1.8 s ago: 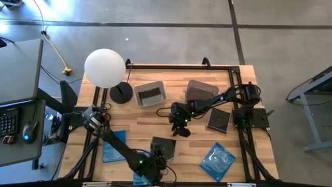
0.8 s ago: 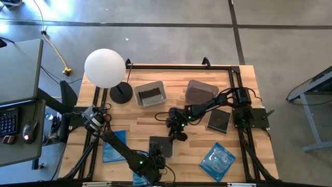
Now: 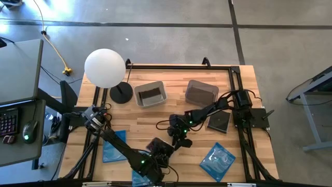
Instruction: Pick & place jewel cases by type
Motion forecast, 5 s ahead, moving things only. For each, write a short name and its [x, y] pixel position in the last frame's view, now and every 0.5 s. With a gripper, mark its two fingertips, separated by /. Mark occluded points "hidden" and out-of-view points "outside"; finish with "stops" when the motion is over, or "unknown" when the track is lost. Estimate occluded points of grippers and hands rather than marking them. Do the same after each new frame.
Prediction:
black jewel case: [160, 150] [159, 148] [159, 150] [159, 151] [151, 144] [160, 113] [153, 101] [151, 97] stops
robot's left gripper: [166, 148]/[166, 155] [165, 148]/[165, 154] [164, 150]/[164, 151] [163, 150]/[163, 151] [157, 139]/[157, 139] [164, 108]/[164, 109] [158, 92]/[158, 93] [156, 92]/[157, 95] [156, 95]/[158, 100] [169, 118]/[170, 124] [152, 144]/[152, 148]
robot's right gripper: [176, 152]/[173, 147] [175, 151]/[173, 147] [177, 153]/[174, 149] [189, 153]/[187, 149] [203, 150]/[202, 146] [202, 145]/[201, 141] [207, 152]/[205, 148] [208, 154]/[206, 149] [207, 153]/[206, 148] [218, 148]/[217, 144] [218, 134]/[218, 130]

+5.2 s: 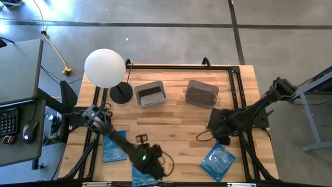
black jewel case: [219, 120] [218, 120] [209, 126] [197, 130] [187, 133] [185, 133] [185, 133] [185, 133] [185, 133] [186, 134] [190, 136]
robot's left gripper: [146, 148]/[147, 151] [138, 143]/[140, 146] [141, 141]/[143, 143] [149, 136]/[151, 138] [161, 132]/[162, 135] [161, 125]/[162, 128] [174, 130]/[175, 132] [173, 124]/[174, 126] [171, 125]/[175, 127] [177, 132]/[181, 134] [180, 134]/[184, 136]
robot's right gripper: [220, 130]/[221, 126] [216, 128]/[216, 124] [206, 134]/[206, 130] [188, 139]/[187, 135] [190, 143]/[188, 139] [204, 140]/[203, 136] [199, 140]/[198, 136] [196, 139]/[195, 133] [197, 141]/[194, 135] [195, 139]/[192, 134] [196, 138]/[194, 131]

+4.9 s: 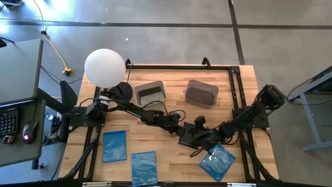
black jewel case: [190, 136] [190, 136] [190, 136] [189, 136] [189, 137] [183, 145] [168, 155] [160, 157] stops
robot's left gripper: [181, 133]/[184, 135] [179, 134]/[183, 136] [178, 134]/[182, 136] [178, 135]/[182, 136] [180, 135]/[184, 138] [174, 143]/[178, 146] [157, 153]/[161, 157] [149, 153]/[154, 158] [145, 158]/[149, 161] [140, 161]/[145, 165] [138, 159]/[142, 161]
robot's right gripper: [194, 136]/[192, 130] [206, 142]/[207, 135] [203, 139]/[203, 133] [199, 138]/[199, 131] [199, 139]/[200, 132] [194, 145]/[193, 138] [178, 154]/[176, 147] [172, 156]/[170, 149] stops

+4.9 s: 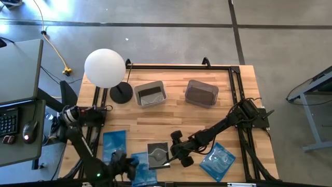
black jewel case: [159, 156] [159, 156] [161, 157] [160, 155] [160, 154] [159, 153] [160, 153] [167, 155] [173, 154] [175, 146] [169, 123]
robot's left gripper: [136, 159]/[140, 162] [147, 158]/[151, 159] [152, 158]/[157, 159] [158, 151]/[162, 153] [159, 150]/[163, 152] [161, 151]/[163, 153] [162, 152]/[164, 153] [170, 149]/[172, 150] [172, 149]/[172, 149] [175, 141]/[175, 141] [172, 121]/[172, 121]
robot's right gripper: [175, 156]/[172, 149] [174, 156]/[171, 149] [174, 156]/[171, 149] [173, 155]/[171, 148] [175, 156]/[172, 149] [176, 154]/[173, 148] [185, 140]/[184, 133] [190, 134]/[190, 127] [196, 135]/[197, 128] [204, 134]/[205, 127] [208, 134]/[209, 127]

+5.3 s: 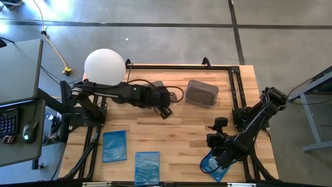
black jewel case: [159, 101] [151, 97] stops
blue plastic disc case: [147, 168] [147, 168] [147, 168] [147, 168] [147, 168] [149, 166] [161, 153] [172, 141] [175, 138] stops
robot's left gripper: [166, 100]/[167, 101] [156, 94]/[156, 95] [156, 95]/[156, 96] [154, 94]/[156, 99] [159, 113]/[162, 120] [150, 163]/[152, 171] [147, 158]/[150, 166] [167, 132]/[170, 138] [164, 129]/[167, 135] [162, 149]/[166, 155] [165, 143]/[169, 150]
robot's right gripper: [208, 134]/[209, 127] [208, 134]/[209, 127] [208, 134]/[209, 127] [208, 135]/[209, 127] [207, 135]/[208, 128] [200, 144]/[200, 136] [197, 142]/[197, 134] [194, 148]/[191, 141] [189, 150]/[188, 143] [190, 145]/[189, 138] [194, 142]/[192, 136]

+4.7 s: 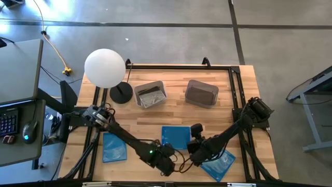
blue plastic disc case: [176, 138] [176, 138] [176, 138] [177, 140] [178, 145] stops
robot's left gripper: [166, 153]/[170, 160] [168, 136]/[171, 142] [170, 128]/[175, 133] [171, 137]/[175, 143] [170, 144]/[175, 149] [164, 137]/[169, 143] [156, 132]/[160, 138] [158, 134]/[161, 141] [164, 133]/[168, 137] [164, 137]/[168, 139] [168, 139]/[172, 141]
robot's right gripper: [193, 141]/[191, 134] [190, 149]/[189, 142] [190, 150]/[189, 143] [193, 144]/[192, 138] [197, 136]/[197, 130] [201, 150]/[199, 143] [197, 154]/[194, 148] [192, 153]/[190, 147] [191, 151]/[188, 146] [189, 149]/[186, 144] [190, 149]/[186, 144]

